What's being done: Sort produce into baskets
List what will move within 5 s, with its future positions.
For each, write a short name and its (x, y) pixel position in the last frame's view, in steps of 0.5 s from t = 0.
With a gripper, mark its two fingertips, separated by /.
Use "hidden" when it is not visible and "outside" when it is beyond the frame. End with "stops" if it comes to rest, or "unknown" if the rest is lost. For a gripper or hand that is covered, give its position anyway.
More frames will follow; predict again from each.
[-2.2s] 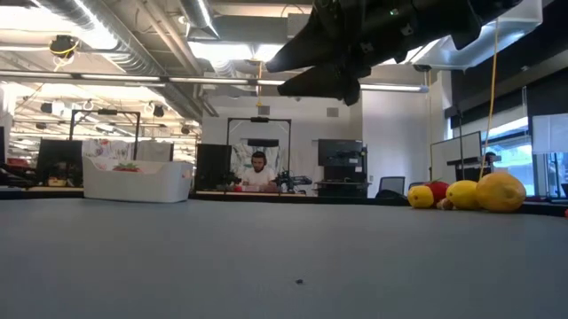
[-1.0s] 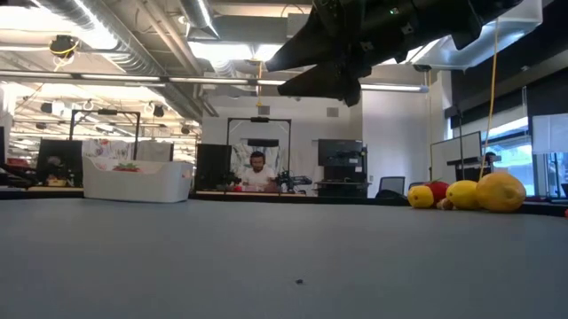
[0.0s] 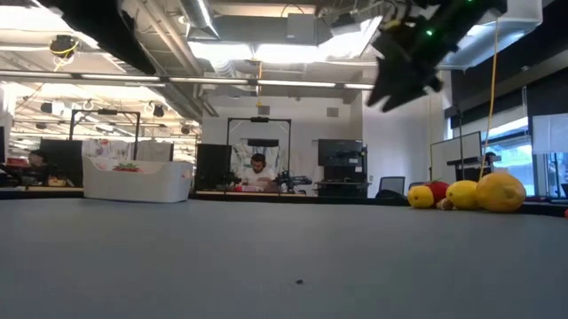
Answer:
small yellow lemon: (421, 197) (421, 197) (417, 197) (412, 198) (397, 197) (330, 161) (266, 76) (255, 26) (255, 3) (208, 4) hidden
robot's left gripper: (154, 74)/(147, 67) (164, 84)/(164, 76) (164, 88)/(164, 82) (169, 89)/(169, 85) (170, 90)/(168, 87) (168, 91)/(171, 85) (196, 68)/(200, 46) (243, 38)/(248, 5) (259, 17)/outside (212, 15)/outside outside
robot's right gripper: (366, 106)/(381, 112) (408, 150)/(427, 149) (410, 189)/(429, 186) (403, 199)/(422, 195) (400, 200)/(412, 198) (328, 170)/(338, 175) (271, 62)/(271, 81) (263, 13)/(262, 37) outside/(260, 17) outside/(279, 6) (288, 40)/(292, 60)

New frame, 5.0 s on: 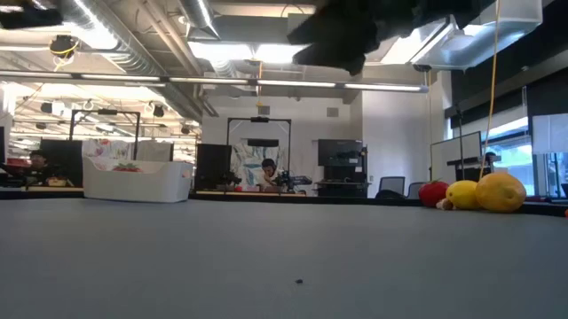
robot's left gripper: outside outside outside outside outside (133, 62)/(130, 32) (151, 96)/(153, 80) (159, 96)/(162, 81) (162, 107)/(164, 94) stops
robot's right gripper: (288, 40)/(292, 60) (287, 61)/(294, 75) (288, 62)/(294, 75) (288, 61)/(294, 75) (287, 61)/(294, 75) (292, 65)/(300, 81) (370, 104)/(387, 114) (428, 146)/(452, 145) (463, 159)/(487, 151) (488, 190)/(509, 175) (497, 198)/(511, 185)

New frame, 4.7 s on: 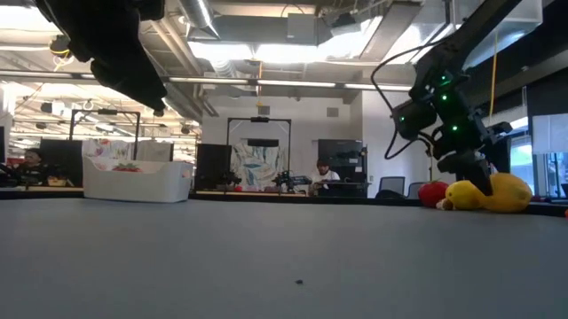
large orange: (506, 192) (504, 193) (485, 191) (415, 186) (382, 163) (350, 140) (325, 114) (305, 88) (293, 69) (290, 61) (290, 58)
robot's left gripper: (163, 109)/(165, 97) (164, 109)/(165, 97) (165, 109)/(164, 98) (164, 109)/(164, 98) (164, 109)/(164, 97) (185, 94)/(189, 75) (225, 69)/(233, 48) (253, 66)/(261, 44) (262, 79)/(273, 58) stops
robot's right gripper: (494, 198)/(513, 181) (498, 196)/(510, 185) (474, 184)/(488, 178) (412, 174)/(422, 176) (371, 142)/(378, 152) (350, 120)/(356, 135) (326, 92)/(331, 111) (303, 54)/(308, 79) (300, 38)/(303, 64) (301, 33)/(302, 60) (301, 33)/(302, 59)

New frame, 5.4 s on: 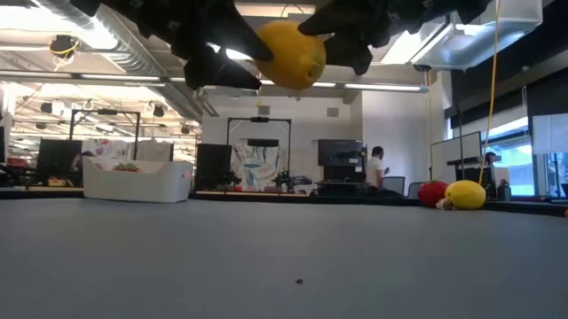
large orange: (290, 55) (288, 53) (281, 35) (268, 34) (149, 12) hidden hidden hidden hidden hidden hidden
robot's left gripper: (261, 86)/(271, 59) (267, 73)/(276, 39) (277, 52)/(282, 6) (270, 49)/(273, 6) (170, 44)/outside outside outside outside outside outside (32, 71)/outside
robot's right gripper: (300, 31)/(301, 58) (301, 32)/(302, 59) (295, 14)/(291, 45) (300, 0)/(296, 40) (346, 2)/(336, 48) (340, 66)/(339, 97) (339, 73)/(340, 101) (339, 73)/(339, 100) (339, 73)/(339, 100) (338, 73)/(339, 100) (362, 86)/(375, 107)

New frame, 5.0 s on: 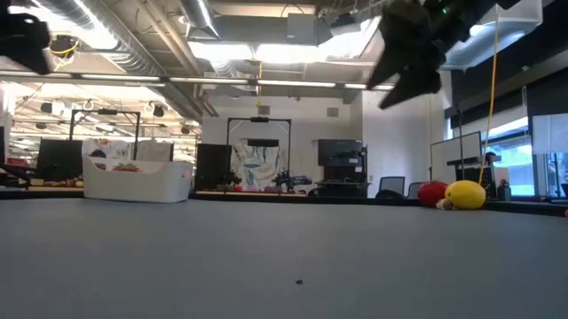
large yellow lemon: (465, 195) (465, 195) (465, 195) (468, 195) (470, 195) (470, 195) (455, 194) (407, 193) (369, 192) (357, 185) (353, 168)
robot's left gripper: (40, 71)/outside (113, 82)/(114, 42) (134, 94)/(144, 66) (139, 97)/(152, 71) (139, 97)/(153, 72) (139, 97)/(153, 72) (140, 96)/(152, 72) (141, 96)/(153, 71) (151, 88)/(160, 61) stops
robot's right gripper: (365, 89)/(379, 109) (423, 143)/(444, 140) (444, 172)/(465, 165) (450, 194)/(469, 183) (460, 198)/(471, 190) (468, 197)/(478, 190) (460, 180)/(468, 175) (426, 152)/(428, 155) (367, 157)/(385, 162) (338, 197)/(357, 199) (347, 194)/(359, 196)

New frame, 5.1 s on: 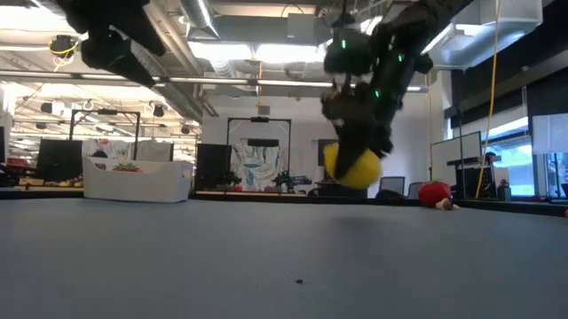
large yellow lemon: (352, 165) (298, 90) (283, 71) (281, 69) (278, 33) (274, 24) (268, 27) (229, 51) (51, 2) hidden hidden
robot's left gripper: (154, 86)/(163, 57) (216, 72)/(236, 31) (253, 82)/(281, 40) (272, 80)/(292, 47) (266, 46)/(280, 9) (259, 42)/(270, 5) (255, 42)/(266, 9) (227, 54)/(234, 24) (76, 5)/outside outside outside
robot's right gripper: (337, 179)/(349, 185) (264, 84)/(276, 104) (257, 75)/(273, 93) (252, 63)/(266, 83) (262, 28)/(273, 56) (263, 16)/(271, 47) (253, 15)/(265, 49) (274, 4)/(281, 48) (293, 39)/(295, 79) (286, 55)/(290, 89) (283, 71)/(289, 102)

